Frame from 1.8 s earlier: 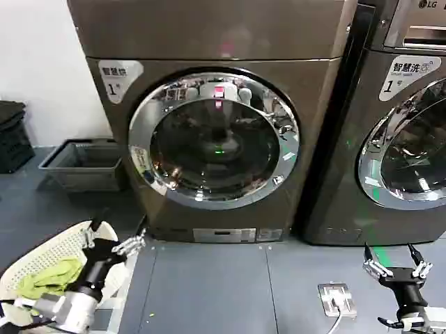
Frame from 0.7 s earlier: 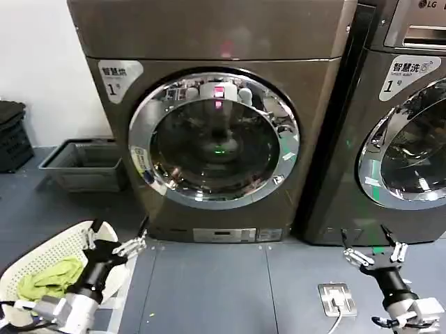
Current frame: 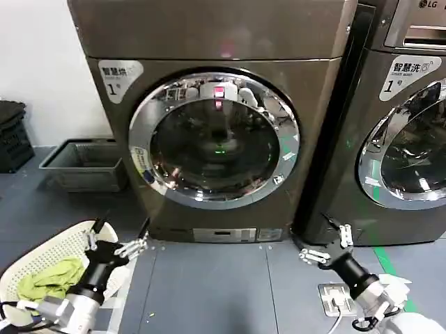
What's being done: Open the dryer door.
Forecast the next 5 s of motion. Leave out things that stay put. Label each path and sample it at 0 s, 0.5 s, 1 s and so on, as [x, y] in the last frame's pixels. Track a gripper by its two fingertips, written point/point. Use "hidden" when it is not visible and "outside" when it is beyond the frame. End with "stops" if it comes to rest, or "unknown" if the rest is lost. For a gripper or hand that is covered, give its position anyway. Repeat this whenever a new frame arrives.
right gripper: [289, 230]/[321, 213] [264, 227]/[292, 204] [242, 221]/[267, 194] [222, 211]/[248, 185] [202, 202]/[229, 175] [187, 195]/[213, 168] [177, 190]/[202, 165] [168, 185]/[194, 162] [159, 182]/[187, 159] [149, 178]/[176, 156] [139, 177]/[166, 155]

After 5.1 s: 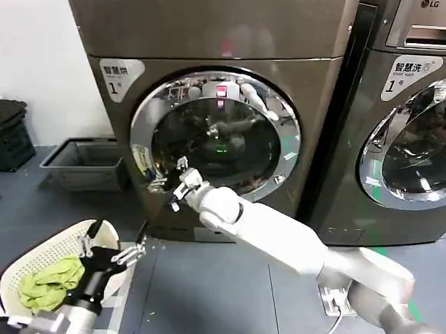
round chrome-rimmed dryer door: [216, 140] [220, 138] [222, 138] [221, 138] [217, 139] [212, 141] [208, 146] [206, 154] [205, 162] [205, 172] [212, 185]
left gripper: [104, 216]/[147, 221] [104, 215]/[146, 220] [103, 214]/[146, 219] [103, 214]/[146, 219] [103, 214]/[146, 219] [103, 214]/[146, 219] [102, 214]/[146, 221] [82, 214]/[130, 218] [35, 206]/[80, 211] [41, 198]/[82, 206] [74, 191]/[111, 203]
right gripper: [137, 177]/[164, 155] [136, 175]/[163, 153] [135, 175]/[161, 153] [133, 175]/[160, 153] [128, 180]/[155, 157] [124, 191]/[150, 165] [118, 205]/[145, 175] [121, 237]/[148, 194] [125, 252]/[150, 208] [135, 278]/[156, 225] [157, 307]/[171, 244]

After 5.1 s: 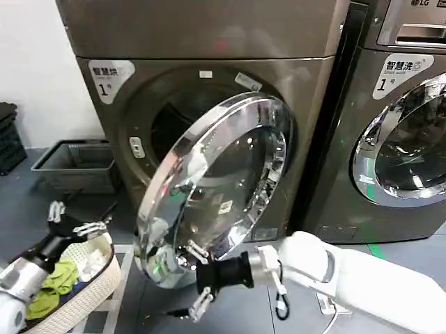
round chrome-rimmed dryer door: [214, 188] [229, 200] [239, 208] [245, 211] [251, 215] [271, 219] [295, 224] [332, 225] [351, 222] [367, 219] [373, 209]
left gripper: [81, 189]/[117, 202] [122, 187]/[155, 204] [151, 189]/[181, 210] [171, 194]/[199, 220] [192, 199]/[217, 229] [220, 203]/[242, 238] [249, 207]/[269, 246] [273, 210]/[293, 253] [289, 212]/[309, 251] [302, 207]/[323, 247] [316, 202]/[339, 240]
right gripper: [162, 313]/[175, 248] [204, 328]/[203, 265] [236, 325]/[233, 265] [261, 309]/[262, 252] [285, 294]/[292, 240] [329, 279]/[343, 234] [378, 264]/[399, 229] outside outside outside outside

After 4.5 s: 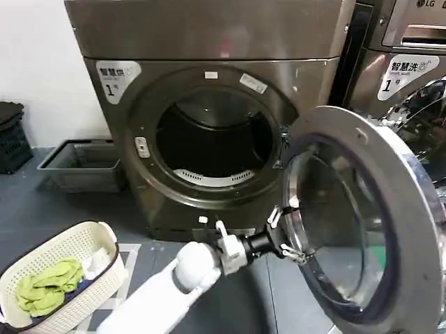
round chrome-rimmed dryer door: [367, 219] [373, 209] [379, 200] [378, 185] [377, 177] stops
left gripper: [302, 207]/[323, 247] [316, 202]/[339, 240] [330, 197]/[354, 233] [335, 189]/[357, 223] [336, 187]/[357, 222] [313, 184]/[336, 217] [246, 177]/[273, 205] [160, 182]/[188, 200] [107, 199]/[131, 205] [85, 220]/[106, 223] [68, 240]/[86, 238]

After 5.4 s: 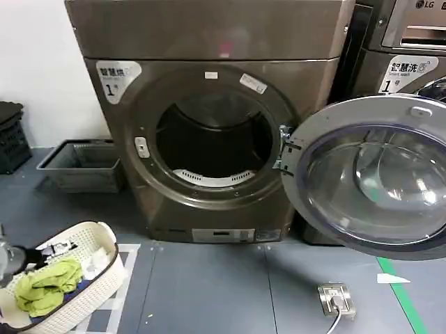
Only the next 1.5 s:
left gripper: [59, 253]/[77, 246] [47, 267]/[66, 253] [39, 278]/[58, 259] [35, 284]/[56, 263]

